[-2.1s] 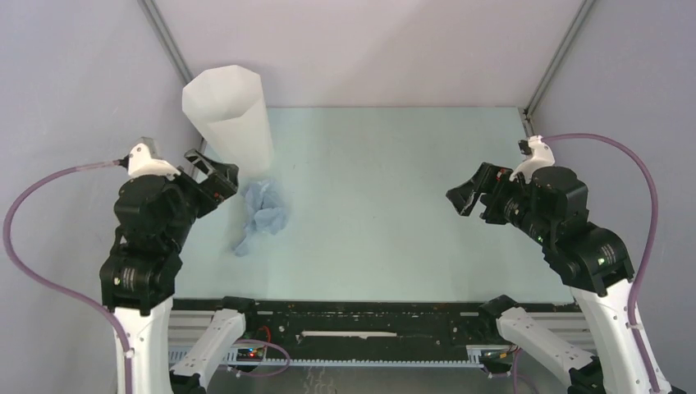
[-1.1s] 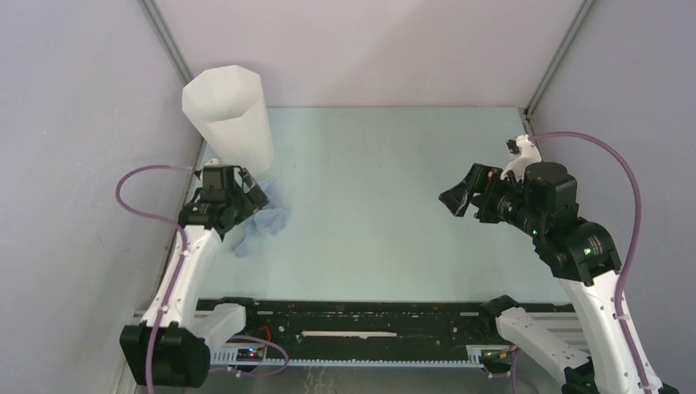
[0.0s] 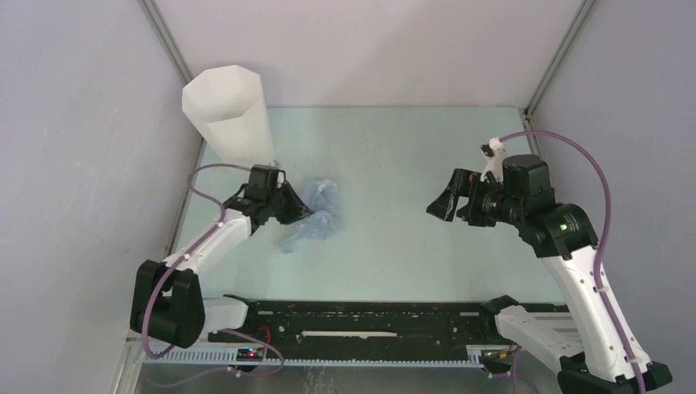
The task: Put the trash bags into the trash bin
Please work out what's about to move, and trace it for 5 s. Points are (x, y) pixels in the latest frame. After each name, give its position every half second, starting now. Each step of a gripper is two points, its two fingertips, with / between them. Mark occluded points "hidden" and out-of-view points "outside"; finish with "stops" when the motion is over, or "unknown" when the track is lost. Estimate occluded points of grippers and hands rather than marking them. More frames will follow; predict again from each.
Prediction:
blue plastic trash bag: (315, 214) (365, 236) (368, 239) (371, 229) (376, 216) (375, 218) (372, 218) (371, 218) (378, 218) (395, 227) (398, 229)
robot's left gripper: (310, 214)/(311, 213) (349, 220)/(360, 210) (335, 234)/(356, 226) (348, 265)/(356, 263) (379, 256)/(398, 253) (340, 231)/(361, 226) (338, 242)/(357, 231) (344, 249)/(356, 237) (362, 250)/(371, 238) (371, 238)/(386, 225) (379, 239)/(395, 232)
robot's right gripper: (429, 209)/(457, 212) (396, 247)/(421, 247) (382, 251)/(403, 255) (381, 256)/(393, 260) (400, 218)/(424, 221) (415, 239)/(442, 236) (376, 250)/(401, 254) (377, 256)/(384, 257) (379, 253)/(379, 253) (389, 259)/(389, 259) (393, 259)/(393, 259)

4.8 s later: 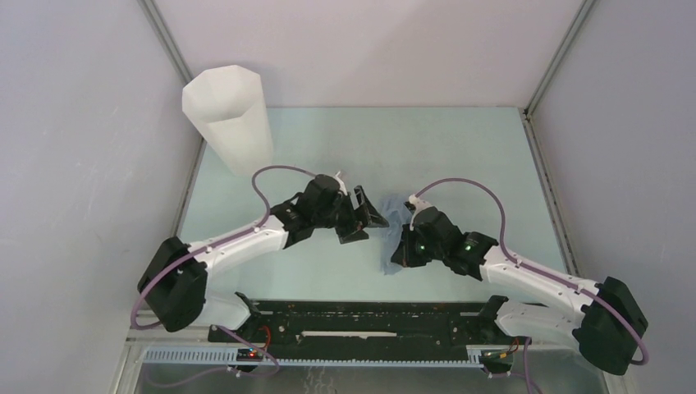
blue plastic trash bag: (397, 227) (400, 230) (398, 191) (394, 144) (390, 164) (386, 184) (381, 196) (380, 198) (371, 187) (363, 181) (364, 178)
robot's left gripper: (369, 236)/(387, 225) (384, 243)/(398, 237) (361, 208)/(361, 208) (347, 111)/(347, 111) (328, 244)/(328, 244) (351, 194)/(351, 194) (360, 185)/(360, 185) (368, 180)/(368, 180) (369, 166)/(369, 166) (333, 213)/(333, 213) (334, 214)/(334, 214)
robot's right gripper: (393, 259)/(393, 259) (393, 259)/(393, 259) (416, 256)/(416, 256) (433, 151)/(433, 151) (417, 263)/(417, 263) (421, 239)/(442, 241) (412, 260)/(435, 268) (391, 269)/(411, 273) (393, 252)/(402, 254) (405, 229)/(425, 232) (412, 238)/(431, 246)

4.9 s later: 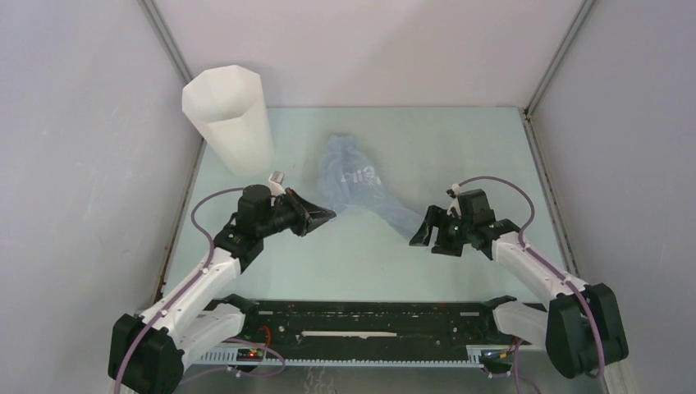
blue plastic trash bag: (360, 184) (381, 152) (401, 119) (388, 151) (371, 161) (359, 180) (373, 151) (376, 162) (372, 153) (377, 124) (377, 149)
robot's left gripper: (334, 214)/(334, 214) (334, 214)/(334, 214) (345, 154)/(345, 154) (333, 237)/(333, 237) (341, 134)/(341, 134) (323, 254)/(323, 254) (336, 93)/(336, 93) (316, 268)/(316, 268) (334, 84)/(334, 84) (323, 263)/(323, 263) (306, 131)/(306, 131)
robot's right gripper: (411, 242)/(432, 250) (409, 237)/(422, 243) (431, 152)/(431, 152) (418, 208)/(418, 208) (427, 150)/(427, 150) (419, 249)/(419, 249) (433, 118)/(433, 118) (424, 278)/(424, 278) (435, 129)/(435, 129) (425, 273)/(425, 273) (434, 184)/(434, 184)

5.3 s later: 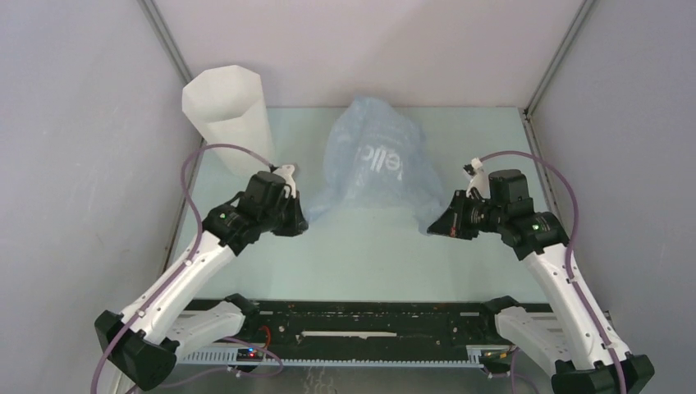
blue plastic trash bag: (376, 163) (378, 180) (374, 192) (374, 191) (373, 197) (354, 88) (371, 143) (386, 186) (399, 212) (405, 225) (416, 226)
robot's left gripper: (306, 223)/(306, 223) (298, 216)/(323, 213) (319, 247)/(345, 247) (336, 263)/(350, 264) (325, 253)/(325, 253) (308, 117)/(308, 117) (316, 245)/(316, 245) (330, 179)/(330, 179) (322, 192)/(342, 192) (269, 168)/(287, 150) (202, 133)/(214, 103)
robot's right gripper: (429, 229)/(429, 229) (416, 214)/(416, 214) (408, 192)/(408, 192) (409, 195)/(409, 195) (429, 246)/(429, 246) (444, 136)/(444, 136) (424, 252)/(424, 252) (439, 207)/(439, 207) (455, 217)/(455, 217) (466, 221)/(466, 221) (466, 221)/(466, 221)

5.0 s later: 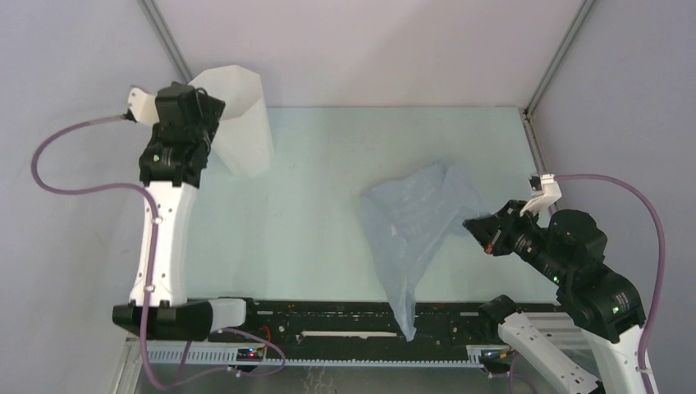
blue plastic trash bag: (416, 226) (415, 226) (410, 223) (411, 215) (413, 203) (418, 207) (420, 213) stops
white faceted trash bin: (231, 118) (231, 118) (233, 117) (254, 116) (284, 128) (320, 148) (336, 163) (326, 167) (317, 167) (307, 167) (309, 166)
robot's left gripper: (201, 132)/(213, 102) (198, 139)/(208, 112) (206, 138)/(214, 119) (215, 130)/(215, 130) (247, 151)/(247, 151) (283, 168)/(283, 168) (297, 180)/(297, 180) (293, 197)/(293, 197) (291, 199)/(294, 193) (285, 202)/(293, 172) (287, 199)/(294, 182)
robot's right gripper: (466, 221)/(466, 221) (463, 210)/(463, 210) (451, 197)/(451, 197) (456, 181)/(456, 181) (468, 170)/(468, 170) (475, 180)/(475, 180) (474, 185)/(474, 185) (469, 187)/(469, 187) (464, 184)/(464, 184) stops

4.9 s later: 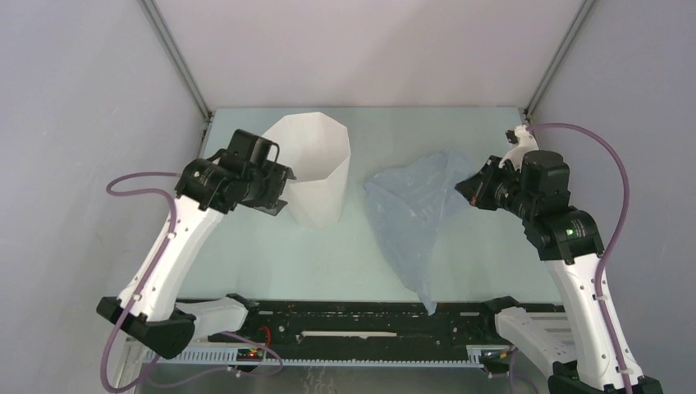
blue plastic trash bag: (414, 213) (414, 216) (420, 219) (423, 220) (422, 220) (421, 217) (426, 211) (427, 209) (427, 209) (428, 206) (431, 187)
white faceted trash bin: (307, 167) (316, 164) (325, 172) stops
robot's left gripper: (285, 200)/(292, 178) (291, 198)/(292, 196) (308, 201)/(308, 200) (300, 205)/(314, 181) (267, 204)/(286, 178) (345, 214)/(380, 221) (381, 224)/(416, 239) (379, 221)/(413, 233) (400, 232)/(432, 247) (423, 244)/(450, 266) (399, 225)/(407, 231)
robot's right gripper: (459, 185)/(459, 185) (461, 191)/(461, 191) (461, 190)/(461, 190) (461, 190)/(461, 190) (459, 190)/(459, 190) (459, 181)/(459, 181) (467, 176)/(467, 176) (473, 176)/(473, 176) (473, 174)/(473, 174) (476, 172)/(476, 172) (493, 184)/(493, 184)

